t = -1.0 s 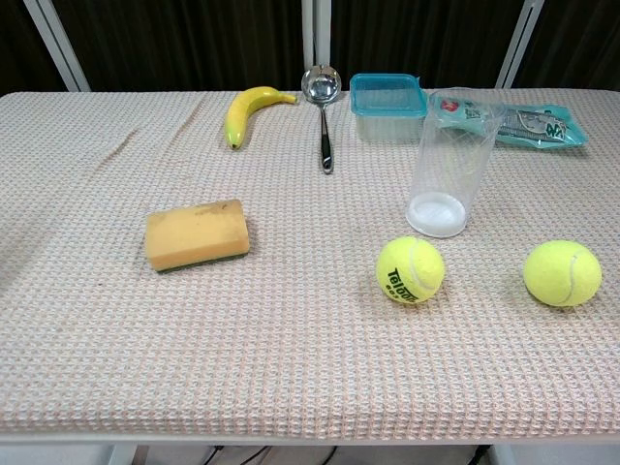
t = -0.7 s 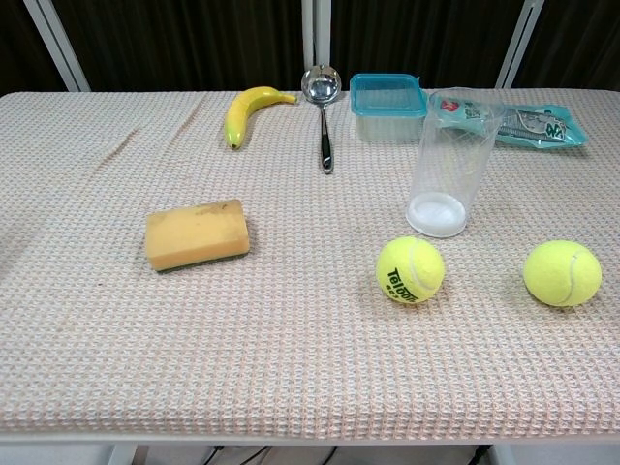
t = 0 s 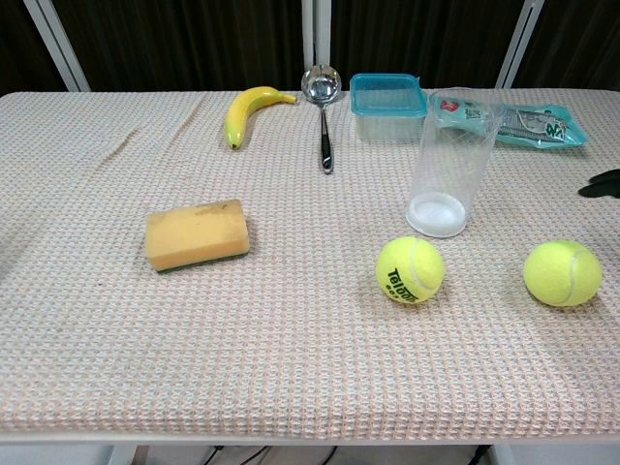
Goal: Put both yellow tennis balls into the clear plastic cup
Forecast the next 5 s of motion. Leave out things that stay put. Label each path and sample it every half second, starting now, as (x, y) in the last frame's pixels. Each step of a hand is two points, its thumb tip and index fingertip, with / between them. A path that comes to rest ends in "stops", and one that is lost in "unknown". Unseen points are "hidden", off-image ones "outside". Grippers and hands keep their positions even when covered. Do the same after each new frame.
plain yellow tennis ball: (562, 273) (562, 273) (558, 273) (559, 111) (495, 69) (448, 155) (440, 196) stops
yellow tennis ball with black logo: (410, 270) (410, 270) (410, 270) (410, 270) (410, 270) (410, 270) (410, 270) (410, 270) (413, 272) (426, 250) (454, 144)
five-fingered robot hand: (618, 283)/(579, 192) (564, 316)/(494, 224) (561, 310)/(517, 258) (548, 154)/(516, 94) (488, 111)/(459, 50) (480, 105)/(423, 0) (448, 157)/(364, 37) (430, 299)/(332, 195) (437, 317)/(359, 241) (434, 288)/(388, 240) (450, 187)/(413, 131)

